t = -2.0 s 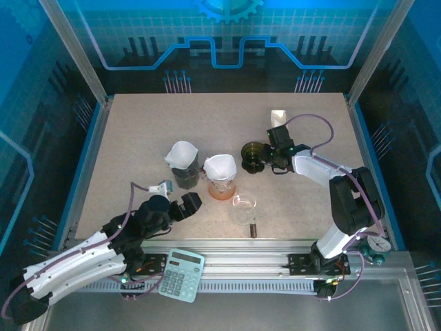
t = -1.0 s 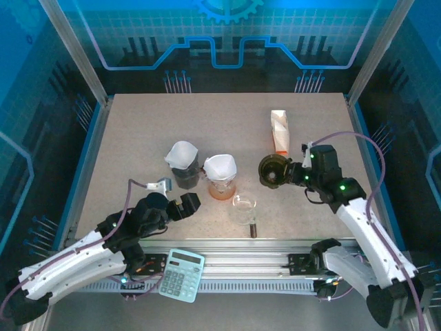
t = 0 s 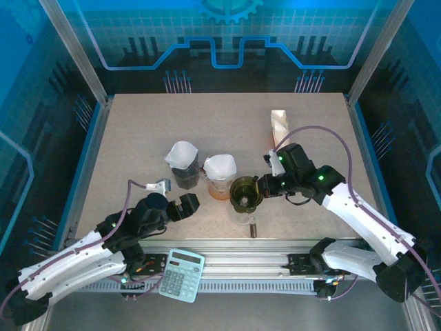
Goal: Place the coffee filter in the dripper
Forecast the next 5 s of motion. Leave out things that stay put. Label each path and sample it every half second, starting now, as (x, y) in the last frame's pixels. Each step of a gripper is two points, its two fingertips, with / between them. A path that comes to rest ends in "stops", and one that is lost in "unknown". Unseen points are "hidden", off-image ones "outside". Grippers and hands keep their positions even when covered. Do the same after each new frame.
robot's right gripper: (258, 187)/(259, 187) (251, 188)/(262, 187) (254, 181)/(269, 178) (252, 186)/(262, 184) (258, 189)/(260, 188) (253, 191)/(266, 187) (259, 165)/(275, 161) (268, 132)/(278, 131) (275, 126)/(282, 125) (272, 127)/(279, 128) (274, 127)/(275, 127)

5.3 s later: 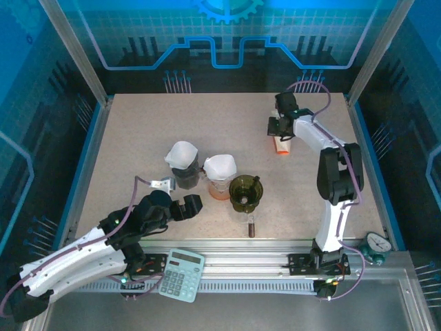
white paper coffee filter: (280, 132) (277, 145) (274, 159) (264, 181) (255, 186) (248, 185) (242, 184) stops
robot's left gripper: (180, 204)/(200, 200) (180, 202)/(201, 199) (178, 202)/(198, 198) (178, 200)/(199, 197) (180, 201)/(200, 198) (181, 200)/(201, 198) (182, 200)/(202, 198) (189, 196)/(209, 194) (203, 186)/(223, 185) (216, 183)/(234, 183) (221, 184)/(236, 184)
robot's right gripper: (276, 130)/(276, 130) (288, 132)/(288, 132) (281, 158)/(281, 158) (269, 181)/(270, 181) (252, 183)/(252, 183) (241, 188)/(241, 188) (236, 195)/(243, 188) (244, 189)/(257, 178) (250, 182)/(256, 177) (249, 190)/(251, 188) (247, 191)/(249, 189)

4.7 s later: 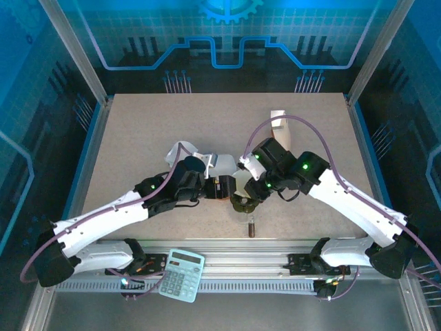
robot's right gripper: (248, 191)/(250, 189) (247, 191)/(249, 190) (247, 190)/(249, 188) (247, 190)/(249, 188) (246, 189)/(249, 187) (247, 173)/(260, 164) (247, 181)/(261, 171) (246, 188)/(261, 176) (246, 193)/(260, 181) stops

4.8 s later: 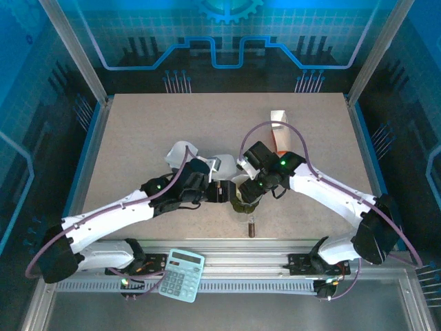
robot's left gripper: (220, 189)/(235, 190) (222, 184)/(236, 184) (226, 184)/(236, 185) (226, 189)/(232, 190) (229, 190)/(231, 190) (230, 189)/(230, 189) (229, 189)/(231, 189) stops
robot's right gripper: (245, 194)/(260, 182) (245, 194)/(260, 182) (245, 193)/(260, 182) (245, 193)/(260, 182) (244, 194)/(260, 182) (245, 194)/(260, 182) (244, 193)/(260, 182) (244, 193)/(260, 182) (247, 182)/(264, 170) (252, 180)/(270, 169) (254, 180)/(272, 169)

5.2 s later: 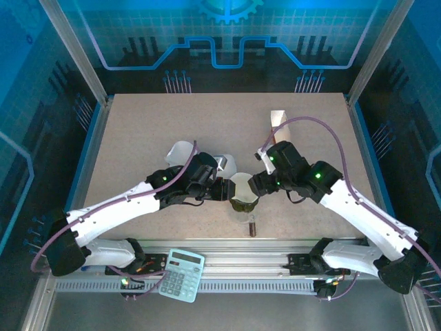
robot's left gripper: (226, 190)/(234, 191) (227, 190)/(234, 191) (227, 190)/(234, 191) (227, 191)/(234, 191) (227, 191)/(235, 192) (228, 191)/(236, 191) (229, 191)/(236, 192) (228, 191)/(237, 192) (224, 188)/(237, 189) (217, 182)/(235, 183) (185, 164)/(205, 161)
robot's right gripper: (254, 182)/(272, 172) (252, 184)/(270, 174) (248, 188)/(266, 177) (246, 180)/(265, 168) (244, 189)/(263, 176) (244, 191)/(262, 178) (244, 190)/(262, 177) (255, 176)/(276, 164) (256, 174)/(278, 163) (262, 172)/(285, 162) (267, 176)/(290, 167)

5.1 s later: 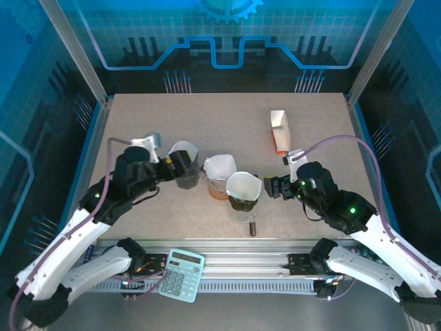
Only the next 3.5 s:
robot's left gripper: (174, 160)/(190, 155) (147, 183)/(157, 170) (120, 176)/(138, 160) (122, 165)/(146, 157) (135, 162)/(158, 158) (137, 157)/(161, 154) stops
robot's right gripper: (268, 176)/(291, 168) (268, 177)/(292, 168) (270, 177)/(297, 170) (269, 175)/(295, 167) (269, 174)/(296, 167) (277, 163)/(304, 160) (289, 158)/(314, 157) (289, 156)/(313, 155)

